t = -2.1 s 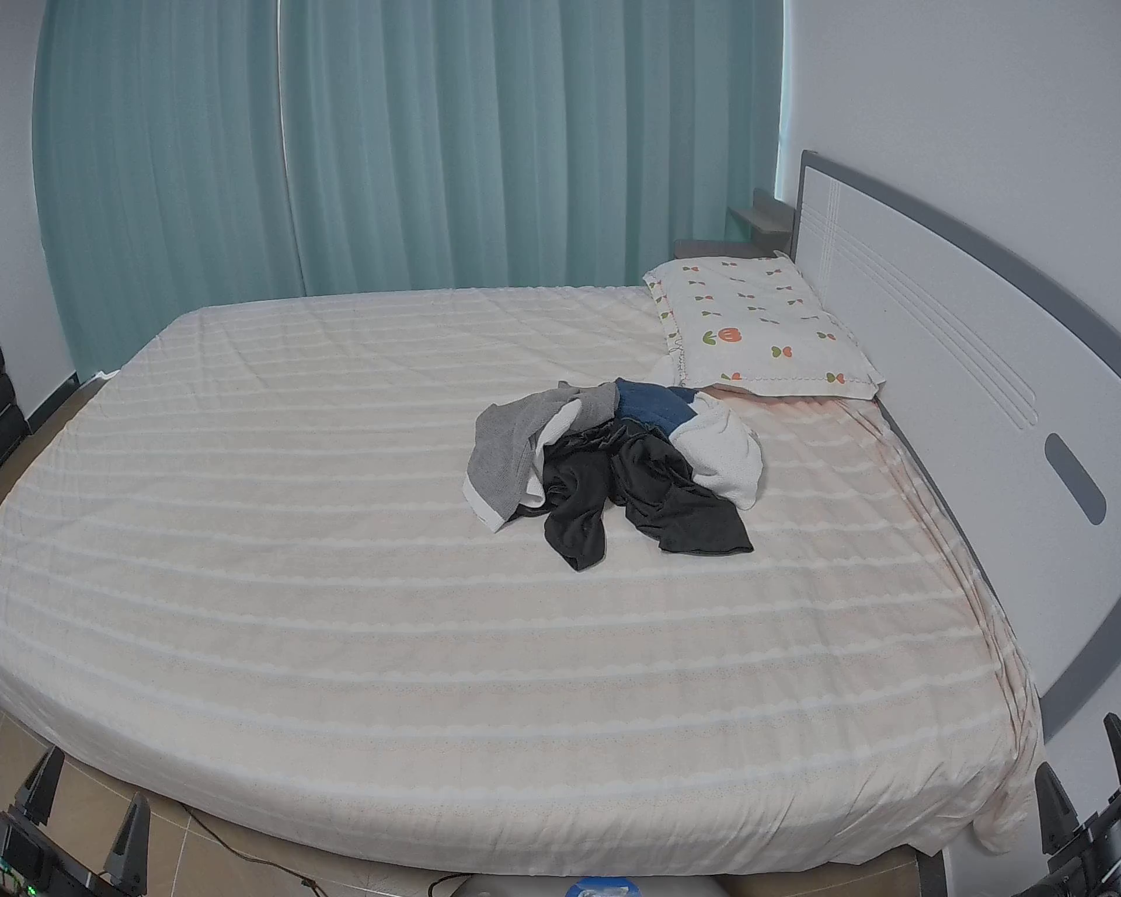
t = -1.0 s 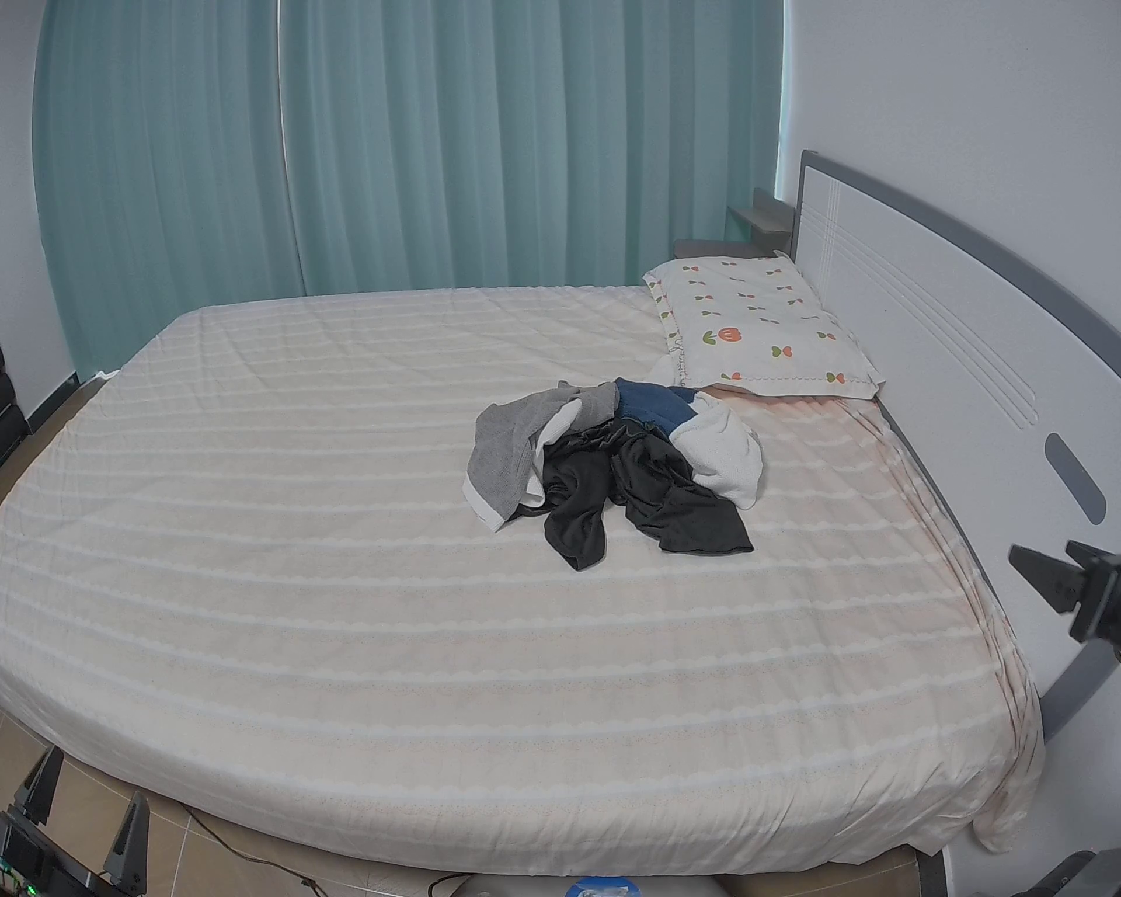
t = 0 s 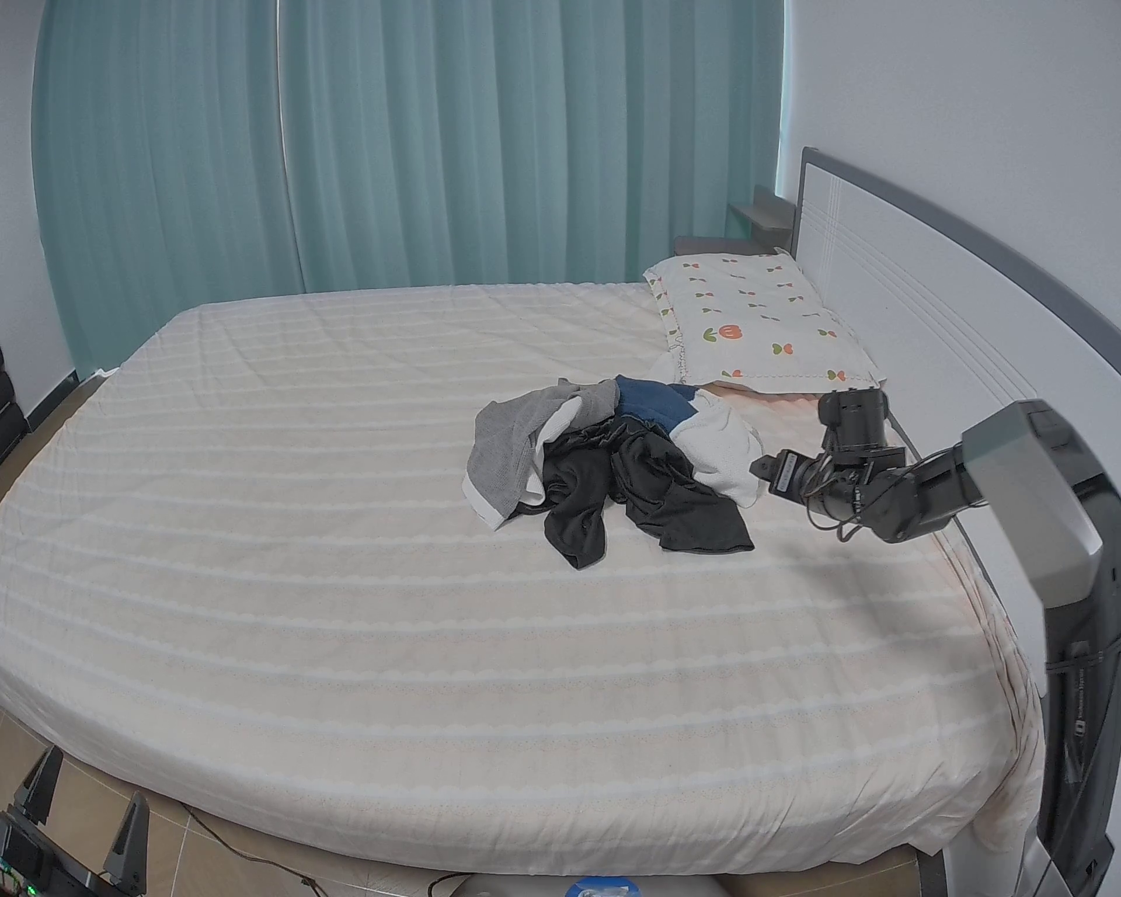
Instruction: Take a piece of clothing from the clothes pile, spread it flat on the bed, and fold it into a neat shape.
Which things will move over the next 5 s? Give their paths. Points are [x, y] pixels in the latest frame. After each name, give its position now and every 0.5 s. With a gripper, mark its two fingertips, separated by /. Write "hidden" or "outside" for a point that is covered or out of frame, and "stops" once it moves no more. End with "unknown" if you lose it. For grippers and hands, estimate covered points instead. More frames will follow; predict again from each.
black T-shirt: [641, 494] [641, 494] [641, 494] [642, 495] [647, 501] [655, 514] [663, 526] [669, 536] [669, 536] [674, 540] [688, 554]
robot's left gripper: [58, 749]/[138, 794] [58, 749]/[138, 794] [58, 749]/[138, 794] [58, 749]/[138, 794] [58, 749]/[138, 794] [58, 749]/[138, 794] [58, 749]/[138, 794] [58, 749]/[138, 794] [58, 749]/[138, 794] [59, 748]/[140, 795] [25, 716]/[95, 762]
robot's right gripper: [758, 463]/[820, 488] [713, 528]/[769, 554] [709, 528]/[762, 555] [736, 543]/[739, 544] [743, 564]/[746, 565] [760, 623]/[763, 624] [738, 646]/[793, 653] [726, 586]/[783, 607] [730, 604]/[757, 612] [751, 602]/[754, 604] [785, 602]/[788, 604]

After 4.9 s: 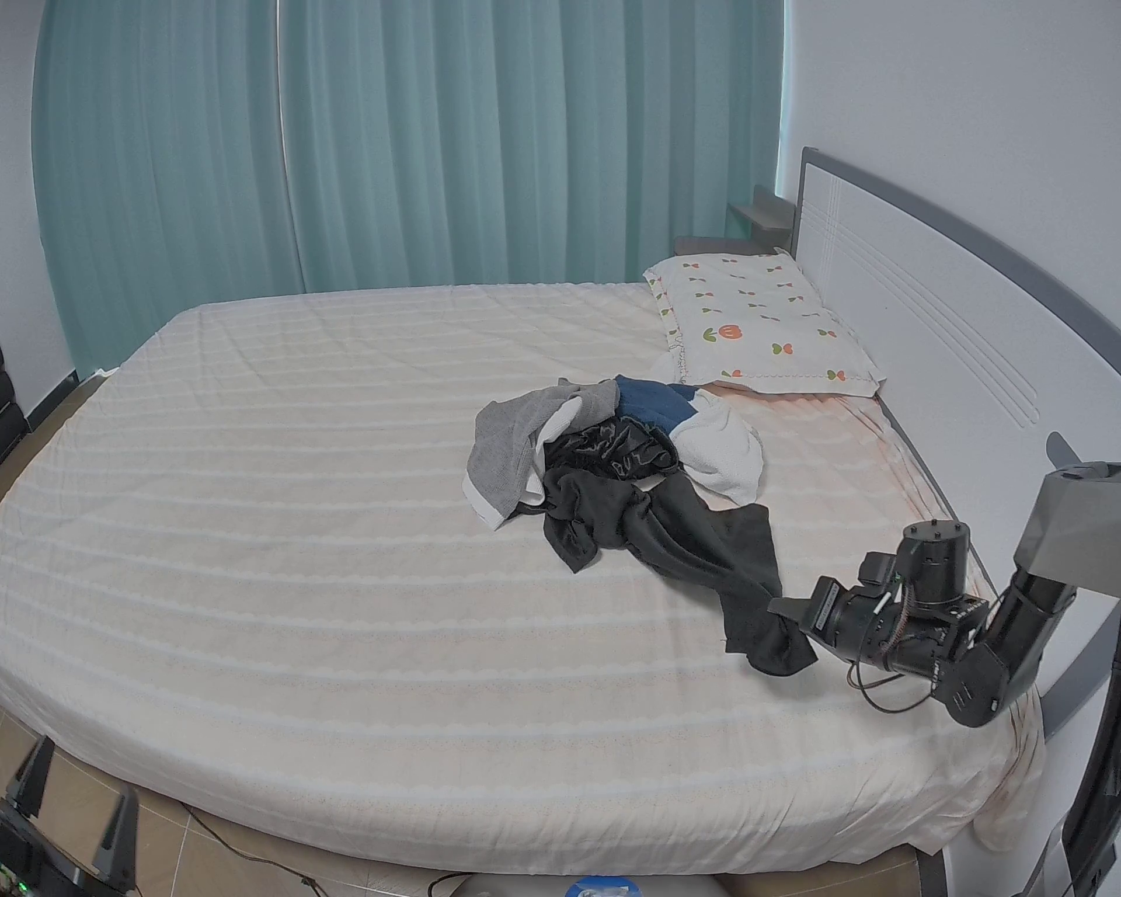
black T-shirt: [687, 550] [695, 568] [700, 578] [698, 577] [689, 565] [684, 553] [683, 546] [688, 536] [696, 530] [698, 569] [669, 608]
robot's left gripper: [51, 740]/[130, 788] [29, 662]/[105, 720] [103, 574]/[184, 627] [313, 546]/[413, 582] [486, 566]/[590, 602] [538, 558]/[635, 582] [547, 546]/[636, 558] [541, 552]/[619, 551] [558, 560]/[595, 554] [543, 559]/[548, 557] [493, 560]/[499, 558]
robot's right gripper: [776, 598]/[779, 600] [816, 601]/[818, 603] [820, 607]/[822, 610] [820, 600]/[822, 602] [794, 545]/[796, 547] [771, 493]/[773, 495] [743, 448]/[747, 450] [755, 410]/[758, 413] [787, 383]/[789, 386] [785, 437]/[788, 440] [781, 489]/[784, 491]

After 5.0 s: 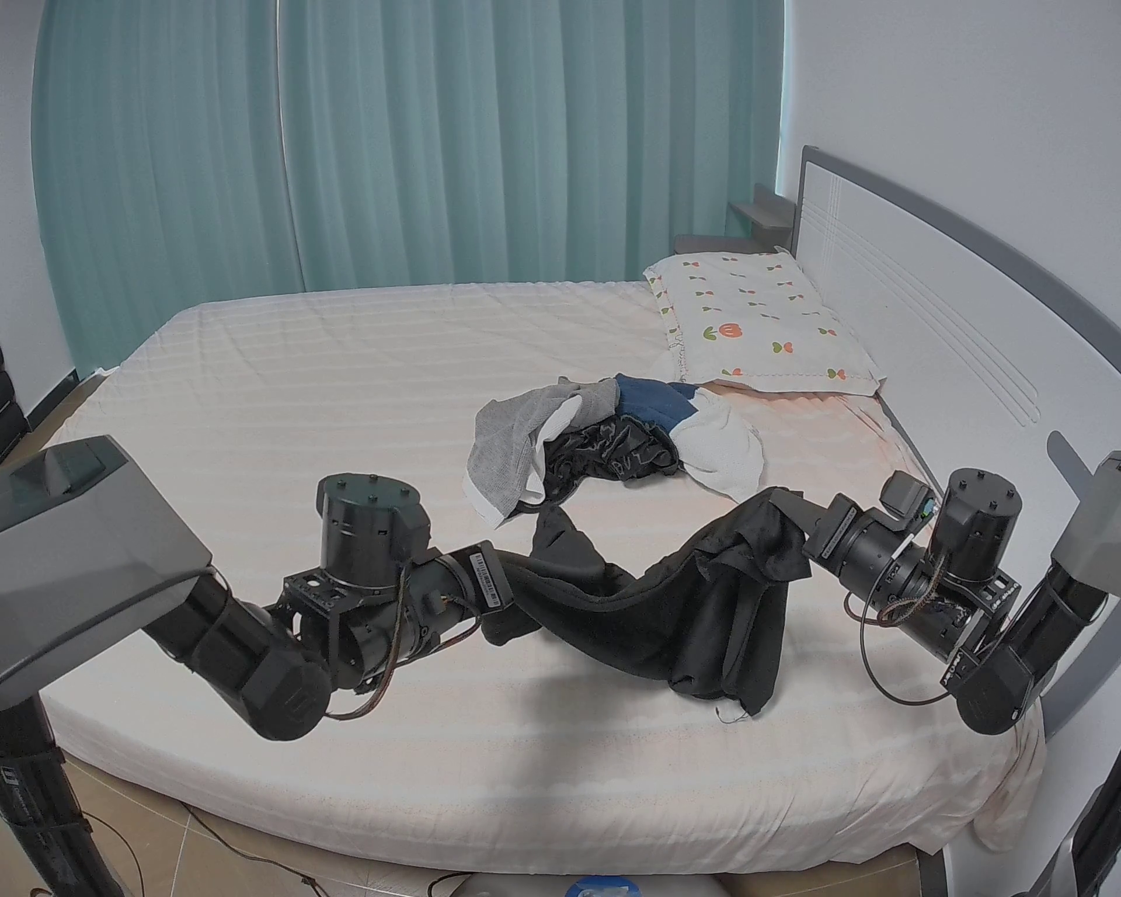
black T-shirt: [669, 608] [652, 618] [648, 613] [643, 604] [638, 596] [644, 597] [652, 600] [662, 604] [667, 610] stops
robot's left gripper: [493, 560]/[499, 558] [488, 583]/[493, 580] [490, 594]/[495, 591] [492, 606]/[497, 603] [492, 602]/[497, 599] [487, 598]/[491, 595] [481, 590]/[486, 587] [478, 584]/[483, 580] [467, 571]/[472, 567] [460, 564]/[464, 560] [459, 565]/[463, 561]
robot's right gripper: [781, 489]/[784, 491] [788, 522]/[791, 524] [786, 540]/[789, 542] [784, 543]/[787, 546] [782, 546]/[785, 549] [778, 550]/[781, 552] [786, 542]/[789, 544] [786, 532]/[789, 535] [790, 527]/[793, 529] [793, 515]/[796, 517] [794, 514]/[797, 517]

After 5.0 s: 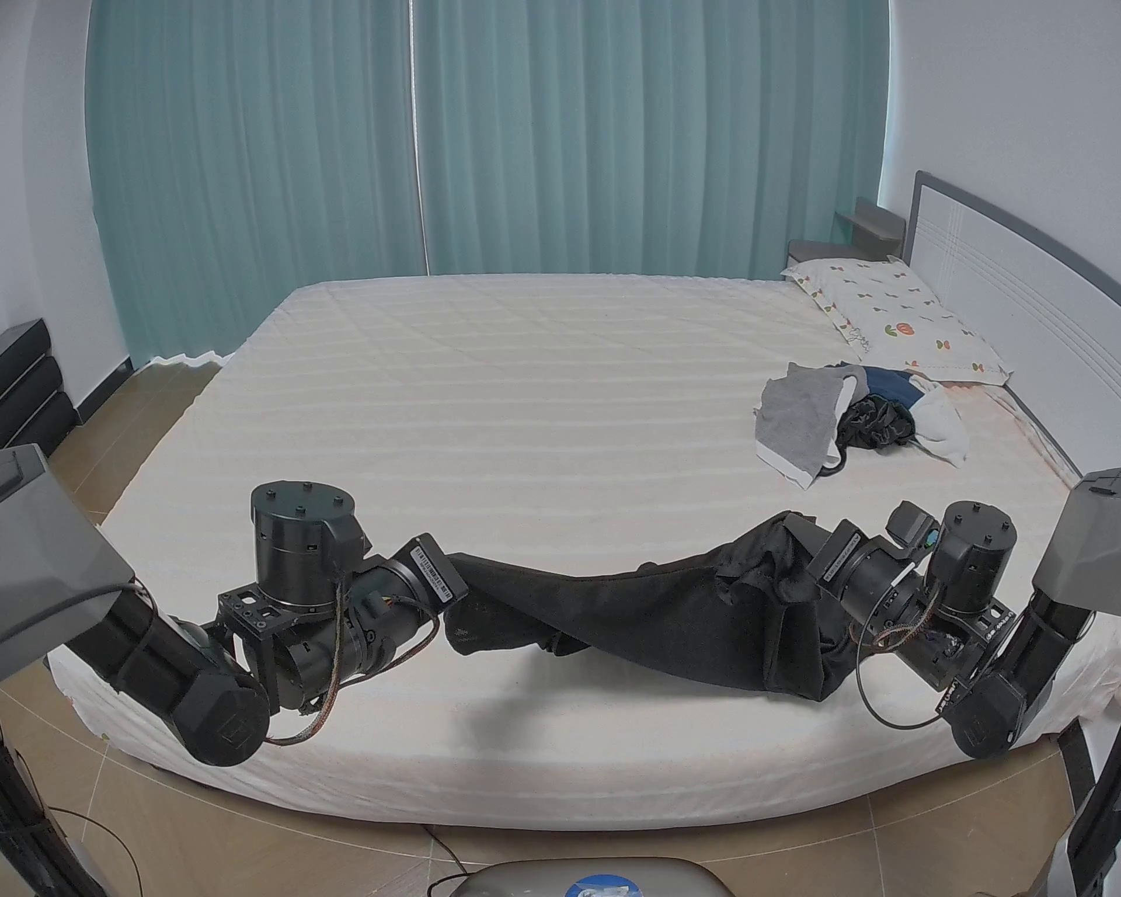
black T-shirt: [671, 615] [674, 615] [666, 604] [685, 534] [722, 421] [683, 473] [671, 521] [661, 562] [656, 597] [652, 626] [652, 630]
robot's left gripper: [459, 565]/[463, 561] [471, 573]/[476, 569] [459, 584]/[464, 581] [439, 486]/[444, 482] [409, 333]/[414, 326] [442, 365]/[446, 359] [470, 388]/[474, 383] [491, 417]/[494, 413] [483, 479]/[517, 440] [443, 515]/[496, 469] [429, 550]/[481, 505]
robot's right gripper: [794, 514]/[797, 517] [792, 513]/[794, 515] [833, 525]/[836, 527] [911, 338]/[912, 342] [993, 96]/[995, 102] [936, 185]/[938, 190] [892, 273]/[895, 277] [859, 349]/[861, 352] [814, 385]/[845, 418] [801, 440]/[848, 479] [803, 498]/[851, 534]

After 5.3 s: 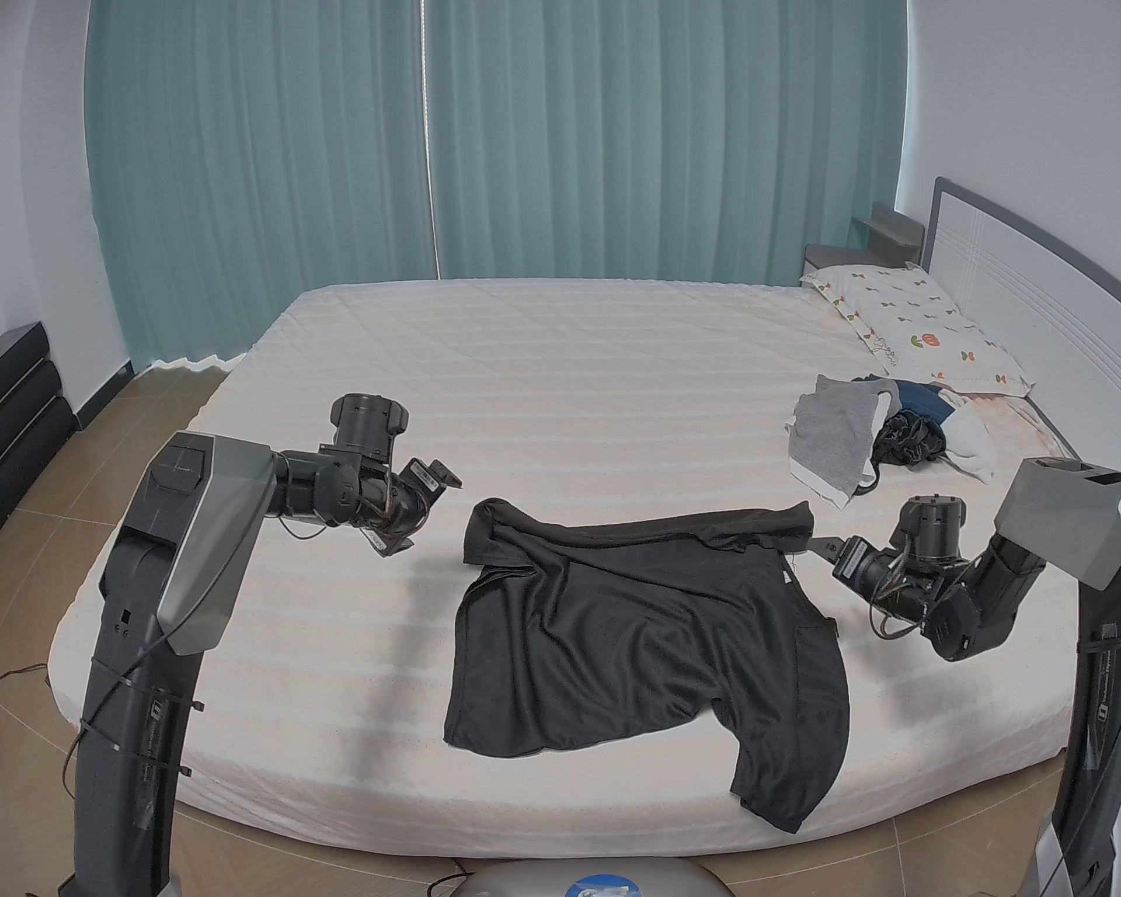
black T-shirt: [652, 632] [652, 632] [651, 631] [650, 621] [648, 612] [617, 611] [592, 616] stops
robot's left gripper: [413, 540]/[458, 485] [393, 571]/[440, 511] [406, 633]/[454, 572] [425, 680]/[475, 619] [430, 674]/[478, 611] [432, 670]/[479, 607] [387, 694]/[445, 647] [365, 718]/[429, 681] [363, 716]/[430, 682] [383, 704]/[408, 693] [382, 695]/[386, 693]
robot's right gripper: [816, 539]/[862, 575] [834, 588]/[873, 630] [844, 619]/[879, 661] [839, 650]/[874, 689] [837, 652]/[871, 692] [828, 646]/[863, 685] [804, 656]/[843, 694] [797, 668]/[838, 703] [788, 673]/[831, 707] [768, 676]/[815, 707] [741, 676]/[792, 704]

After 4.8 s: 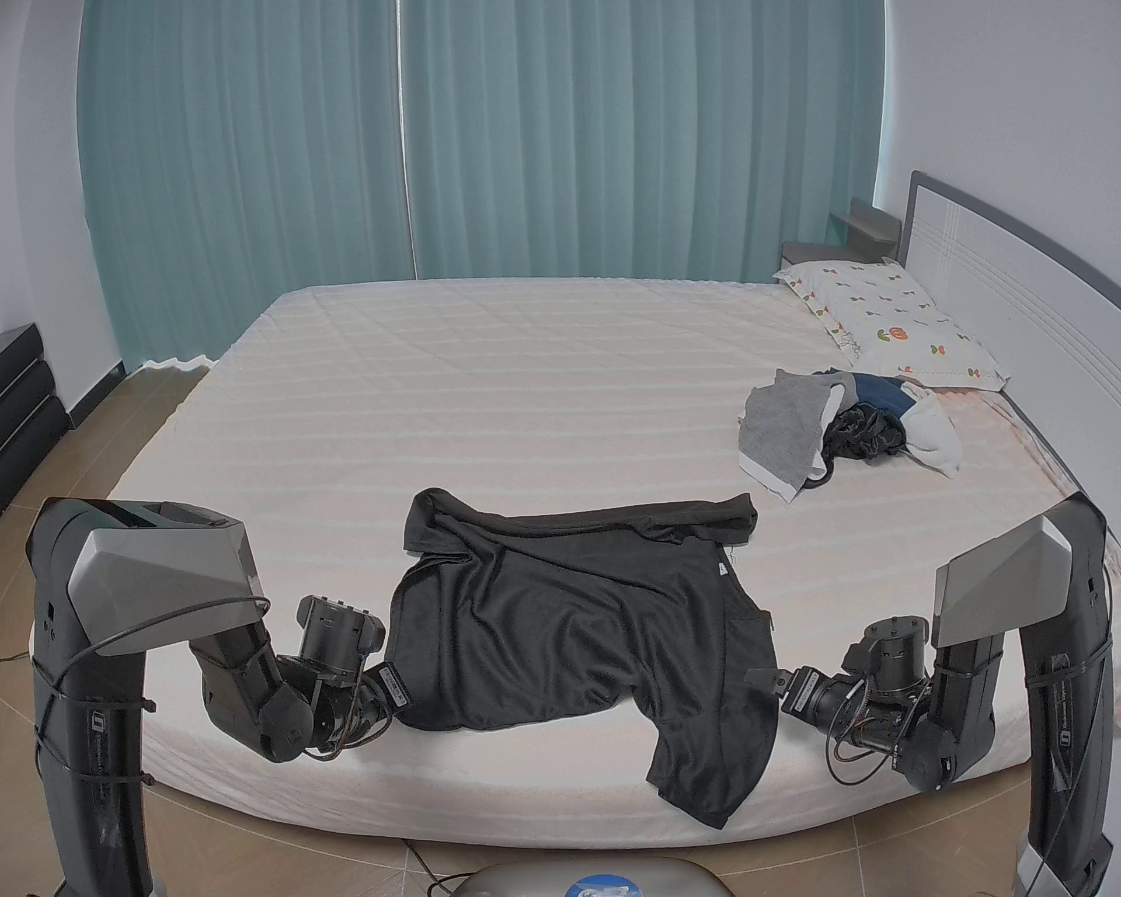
black T-shirt: [589, 618] [589, 618] [592, 625] [598, 635] [602, 644] [602, 650] [601, 655] [599, 670] [598, 686] [597, 694] [597, 708]
robot's left gripper: [383, 696]/[387, 694] [383, 692]/[386, 690] [380, 699]/[384, 697] [345, 720]/[350, 718] [324, 752]/[328, 752] [338, 758]/[343, 758] [309, 751]/[386, 739] [334, 703]/[398, 658] [349, 677]/[403, 621] stops
robot's right gripper: [752, 669]/[801, 698] [735, 669]/[778, 691] [794, 692]/[797, 694] [860, 689]/[862, 690] [878, 690]/[881, 691] [859, 703]/[862, 704] [835, 668]/[878, 693] [849, 600]/[876, 649] [826, 619]/[854, 665] [821, 626]/[850, 671] [820, 628]/[850, 673]

